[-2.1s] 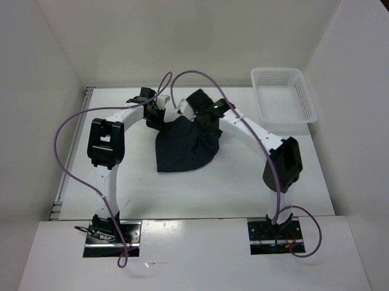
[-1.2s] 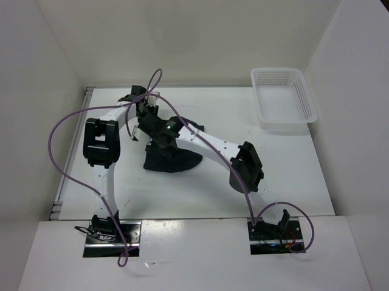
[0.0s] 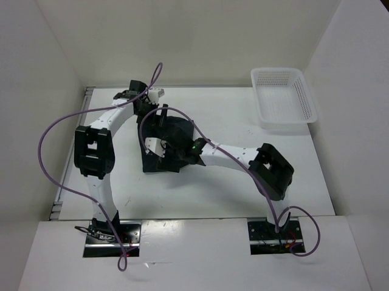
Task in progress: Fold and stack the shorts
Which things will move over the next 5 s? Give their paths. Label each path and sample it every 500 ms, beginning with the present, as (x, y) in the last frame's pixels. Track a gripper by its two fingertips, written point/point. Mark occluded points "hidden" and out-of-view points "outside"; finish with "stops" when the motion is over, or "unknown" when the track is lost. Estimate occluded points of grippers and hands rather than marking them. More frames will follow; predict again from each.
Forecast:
robot's left gripper: (152, 126)/(167, 129) (157, 135)/(163, 136) (159, 134)/(161, 135) (160, 123)/(162, 123) (151, 124)/(153, 124) (145, 132)/(147, 132) (144, 128)/(146, 128) (144, 129)/(147, 129) (144, 130)/(148, 130) (146, 132)/(152, 132) (139, 124)/(154, 125)
robot's right gripper: (168, 166)/(171, 147) (161, 164)/(163, 146) (164, 153)/(164, 153) (163, 144)/(163, 144) (151, 144)/(151, 144) (142, 171)/(145, 158) (174, 155)/(181, 143) (181, 159)/(189, 150) (190, 156)/(190, 156) (191, 180)/(197, 167) (190, 135)/(200, 125)

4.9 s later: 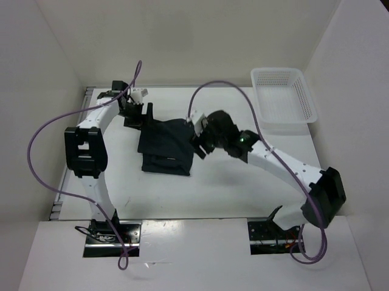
robot's left gripper: (141, 128)/(155, 128) (134, 145)/(149, 144) (140, 152)/(148, 150) (145, 155)/(145, 155) (144, 157)/(149, 155) (134, 150)/(149, 147) (141, 133)/(156, 134) (139, 128)/(154, 130) (139, 124)/(154, 126) (108, 86)/(128, 87) (82, 125)/(104, 123)
robot's right gripper: (192, 150)/(201, 138) (194, 133)/(205, 130) (188, 128)/(198, 128) (194, 123)/(194, 123) (191, 119)/(201, 119) (206, 121)/(209, 119) (191, 157)/(192, 155) (190, 164)/(192, 163) (191, 163)/(193, 161) (202, 134)/(213, 121) (262, 126)/(280, 119)

